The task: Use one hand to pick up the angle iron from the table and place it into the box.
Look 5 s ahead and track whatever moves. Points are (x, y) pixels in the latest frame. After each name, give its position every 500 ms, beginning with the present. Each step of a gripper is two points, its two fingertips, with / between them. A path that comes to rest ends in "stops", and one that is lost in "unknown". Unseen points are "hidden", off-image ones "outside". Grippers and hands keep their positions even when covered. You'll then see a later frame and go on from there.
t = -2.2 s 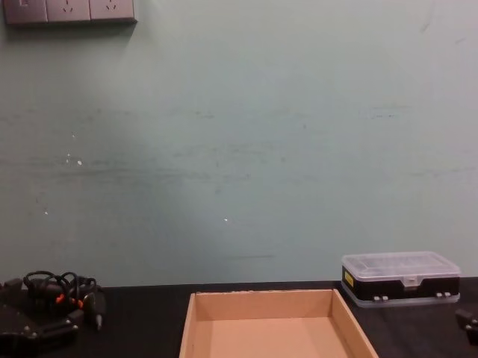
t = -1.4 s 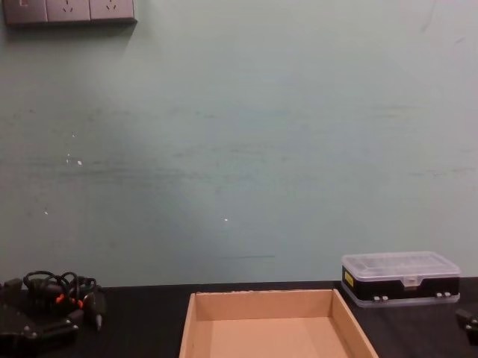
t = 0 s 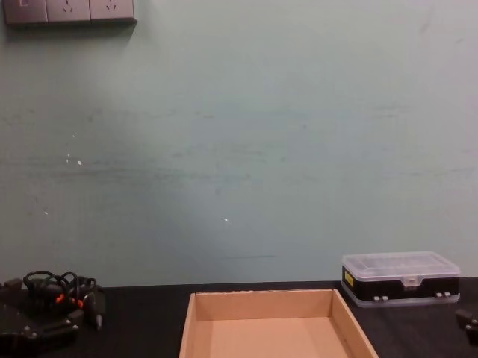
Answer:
robot's right gripper: (462, 319)/outside (461, 317)/outside (449, 279)/outside (448, 271)/outside outside/(470, 339) outside outside outside outside outside outside

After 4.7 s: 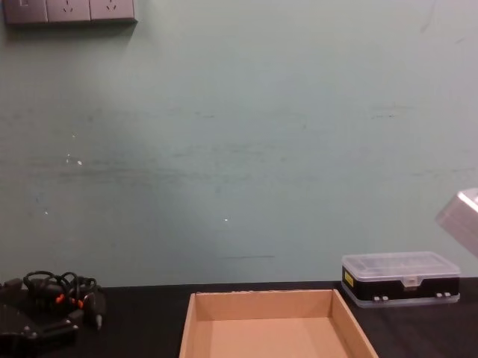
silver angle bracket: hidden hidden hidden (331, 253) (320, 266) (301, 289) (291, 293) (297, 316) (300, 320) (304, 323) (305, 324)
robot's right gripper: outside outside outside (352, 251)/(357, 247) (314, 245)/(318, 241) (299, 273)/(303, 270) (293, 275)/(297, 272) (294, 287)/(300, 283) (288, 285)/(312, 267) (300, 262)/(338, 229) (354, 304)/(376, 254)

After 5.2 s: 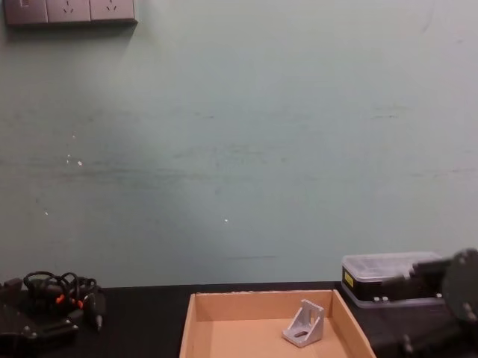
robot's right gripper: (378, 352)/(388, 292) outside outside outside outside outside outside outside outside (295, 323)/(310, 296) (284, 322)/(301, 300)

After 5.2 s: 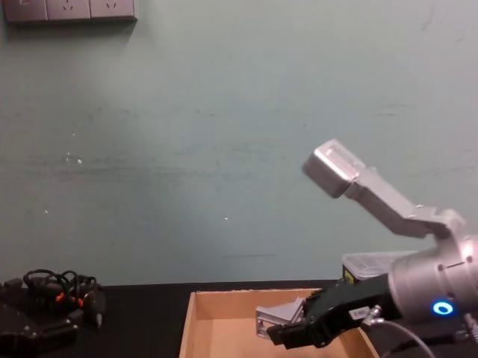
silver angle bracket: (280, 321) (271, 321) (269, 341) stops
robot's right gripper: (275, 335)/(292, 313) (266, 335)/(284, 315) (263, 342)/(290, 313) (270, 325)/(304, 291) (312, 328)/(339, 284) outside/(349, 334) outside outside outside outside outside

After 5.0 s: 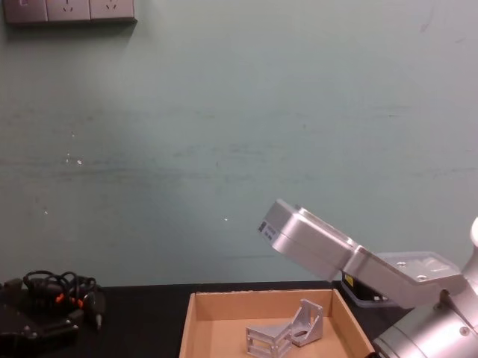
silver angle bracket: hidden hidden hidden hidden hidden hidden (236, 324) (238, 332) (240, 340) (252, 356) (256, 357)
robot's right gripper: outside outside outside outside outside outside (238, 324)/(249, 299) (235, 339)/(247, 316) (235, 344)/(248, 321) (236, 352)/(252, 322) (234, 353)/(261, 307)

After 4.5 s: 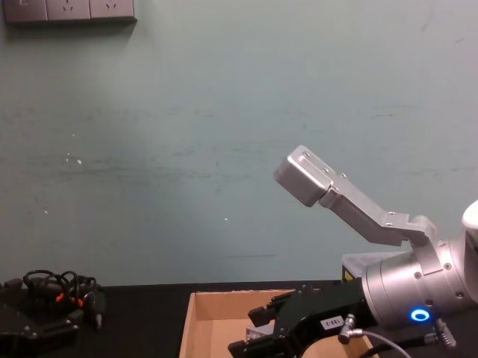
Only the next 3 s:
robot's right gripper: (236, 352)/(252, 322) (234, 353)/(261, 307) (255, 288)/(290, 250) (348, 259)/(390, 231) (388, 287)/(431, 259) (383, 283)/(427, 255) (382, 282)/(425, 254)

